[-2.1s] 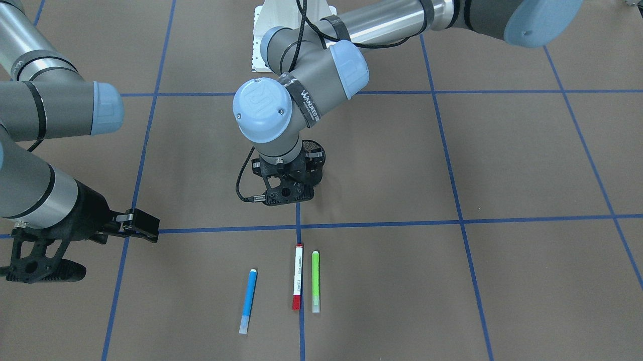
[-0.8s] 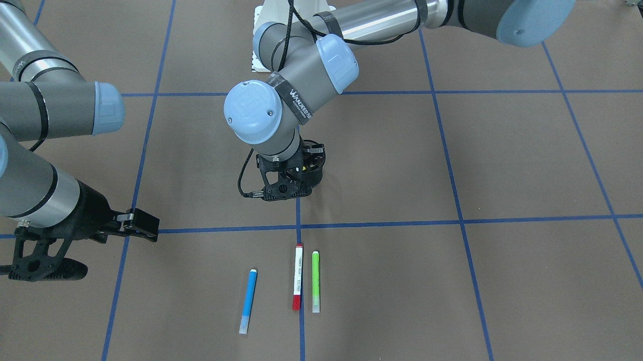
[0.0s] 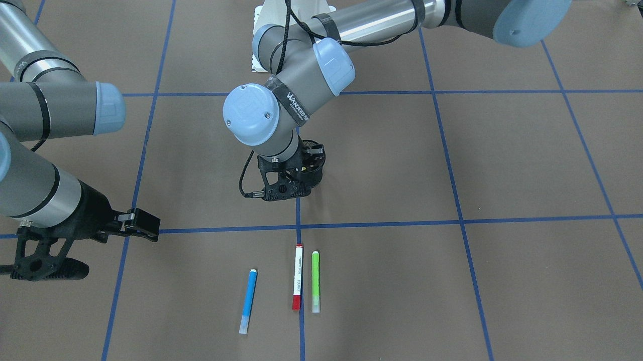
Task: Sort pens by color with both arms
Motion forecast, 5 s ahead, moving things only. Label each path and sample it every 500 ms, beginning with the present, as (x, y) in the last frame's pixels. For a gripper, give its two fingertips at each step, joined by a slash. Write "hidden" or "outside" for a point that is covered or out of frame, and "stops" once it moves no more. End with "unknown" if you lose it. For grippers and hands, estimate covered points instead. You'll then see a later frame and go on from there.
yellow highlighter pen: hidden hidden hidden (310, 157) (316, 137) (324, 132) (343, 198) (362, 265) (377, 323) (364, 314) (349, 304)
robot's left gripper: (308, 167)/(292, 170) (305, 167)/(294, 168) (304, 168)/(297, 170) (303, 157)/(296, 159) (305, 131)/(297, 132) (331, 113)/(321, 114) (375, 179)/(364, 180) (382, 261)/(373, 262) (387, 300)/(380, 301) (376, 290)/(370, 291) (356, 284)/(350, 285)

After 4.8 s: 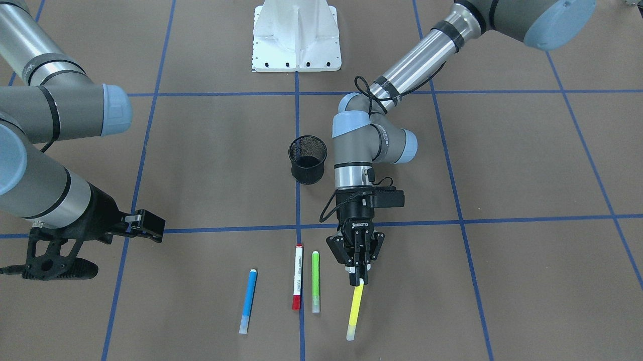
yellow highlighter pen: (356, 309) (340, 298) (336, 297) stops
robot's left gripper: (361, 285)/(355, 286) (355, 283)/(345, 285) (343, 266)/(302, 266) (396, 265)/(352, 269) (521, 230)/(471, 228) outside/(590, 207) outside outside outside outside outside
robot's right gripper: (159, 238)/(113, 240) (159, 238)/(113, 240) (161, 236)/(113, 239) (149, 228)/(100, 232) (92, 228)/(40, 229) outside outside outside outside outside outside

